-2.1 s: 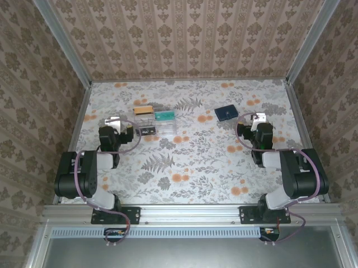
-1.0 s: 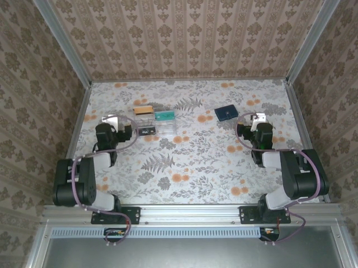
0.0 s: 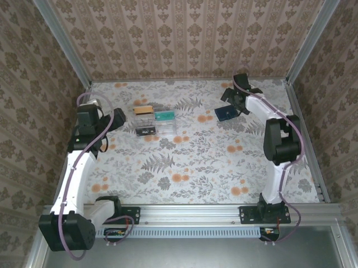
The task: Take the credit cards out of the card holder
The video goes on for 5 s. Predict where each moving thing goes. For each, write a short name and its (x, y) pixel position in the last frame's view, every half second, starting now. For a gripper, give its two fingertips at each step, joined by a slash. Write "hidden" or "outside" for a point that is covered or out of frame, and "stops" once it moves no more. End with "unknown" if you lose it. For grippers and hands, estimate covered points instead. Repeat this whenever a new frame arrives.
navy blue card holder: (226, 113) (226, 113) (225, 114) (211, 129) (197, 150) (196, 157) (196, 157) (194, 157) (189, 155) (184, 154) (181, 155)
robot's left gripper: (100, 122)/(119, 113) (108, 121)/(127, 114) (109, 122)/(128, 114) (110, 122)/(129, 114) (120, 123)/(140, 118) (128, 126)/(148, 121) (132, 126)/(151, 122) (136, 127)/(155, 123) (162, 139)/(167, 137) (173, 147)/(173, 147) (154, 142)/(169, 135)
robot's right gripper: (228, 98)/(244, 108) (227, 109)/(241, 117) (225, 112)/(232, 117) (214, 126)/(219, 128) (195, 154)/(201, 153) (196, 150)/(203, 148) (197, 156)/(203, 155) (200, 156)/(200, 156) (198, 155)/(198, 155) (194, 153)/(194, 153) (185, 147)/(185, 147)

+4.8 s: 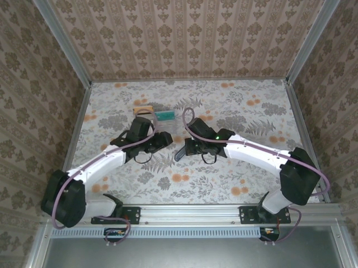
navy blue card holder: (182, 153) (181, 159) (187, 159) stops
robot's left gripper: (164, 144)/(171, 140) (150, 142)/(166, 134) (150, 145)/(166, 137) (163, 149)/(174, 144) (174, 156)/(183, 152) (180, 157)/(189, 154) (186, 156)/(194, 153) (186, 156)/(194, 153) (178, 153)/(188, 150) (173, 157)/(183, 154) (174, 159)/(184, 156)
robot's right gripper: (188, 147)/(188, 147) (187, 147)/(187, 147) (210, 155)/(214, 154) (210, 160)/(211, 160) (209, 160)/(210, 160) (209, 160)/(210, 160) (208, 159)/(211, 159) (203, 157)/(208, 158) (206, 162)/(207, 162) stops

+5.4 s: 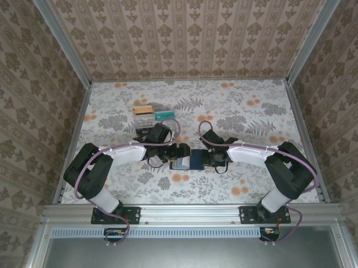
robot's left gripper: (177, 158)/(189, 155) (179, 158)/(192, 154) (180, 158)/(193, 154) (170, 153)/(182, 149) (168, 160)/(168, 160) (171, 161)/(171, 161) (172, 162)/(172, 162) (172, 163)/(172, 163) (172, 163)/(172, 163) (170, 163)/(170, 163) (173, 157)/(173, 157)
robot's right gripper: (206, 163)/(207, 163) (206, 163)/(207, 163) (206, 161)/(210, 161) (200, 148)/(206, 149) (185, 151)/(187, 151) (185, 153)/(188, 153) (186, 157)/(188, 157) (186, 157)/(187, 157) (190, 157)/(190, 157) stops

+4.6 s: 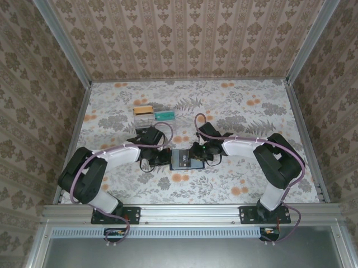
black VIP card: (185, 158) (185, 158) (186, 158) (186, 159) (193, 155) (197, 149) (190, 137) (184, 127) (182, 128) (177, 132) hidden
robot's left gripper: (169, 162)/(169, 162) (173, 158)/(173, 158) (175, 161)/(175, 161) (175, 160)/(175, 160) (175, 160)/(175, 160) (170, 139)/(176, 135) (176, 130)/(179, 127) (179, 129)/(180, 127) (178, 126)/(178, 126) (167, 129)/(167, 129) (155, 132)/(156, 132)
robot's right gripper: (190, 156)/(193, 157) (188, 156)/(192, 156) (188, 157)/(191, 158) (191, 157)/(191, 157) (199, 156)/(199, 156) (201, 146)/(201, 146) (192, 130)/(192, 130) (190, 126)/(190, 126) (187, 125)/(192, 128) (189, 128)/(202, 133) (195, 128)/(210, 130)

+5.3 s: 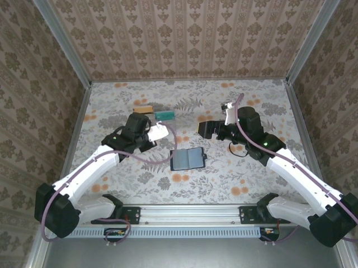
robot's left gripper: (152, 134)/(152, 134) (148, 137)/(148, 137) (145, 134)/(145, 134) (147, 132)/(147, 132) (146, 132)/(146, 132) (145, 129)/(146, 132) (142, 123)/(144, 127) (138, 113)/(145, 123) (136, 118)/(146, 121) (155, 143)/(161, 143) (167, 152)/(172, 150)
robot's right gripper: (199, 125)/(214, 124) (201, 123)/(217, 120) (201, 122)/(218, 119) (200, 122)/(217, 119) (200, 122)/(217, 119) (199, 122)/(216, 119) (199, 122)/(216, 119) (195, 124)/(211, 122) (189, 138)/(197, 137) (196, 154)/(198, 154) (202, 163)/(204, 163)

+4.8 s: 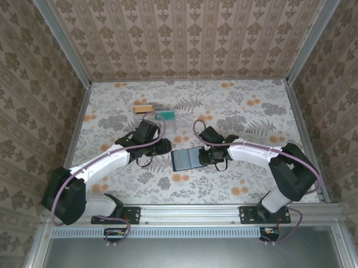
robot's left gripper: (163, 148)/(169, 147) (171, 155)/(176, 153) (174, 156)/(178, 155) (175, 157)/(180, 156) (176, 159)/(180, 158) (178, 160)/(183, 158) (180, 159)/(185, 158) (184, 157)/(192, 154) (185, 156)/(195, 152) (183, 153)/(187, 152) (182, 158)/(182, 158)
robot's right gripper: (202, 160)/(205, 160) (199, 164)/(201, 164) (200, 158)/(208, 158) (202, 160)/(207, 160) (202, 161)/(206, 162) (202, 162)/(206, 162) (202, 161)/(206, 162) (201, 161)/(206, 162) (206, 158)/(213, 159) (204, 151)/(209, 152) (194, 154)/(197, 155)

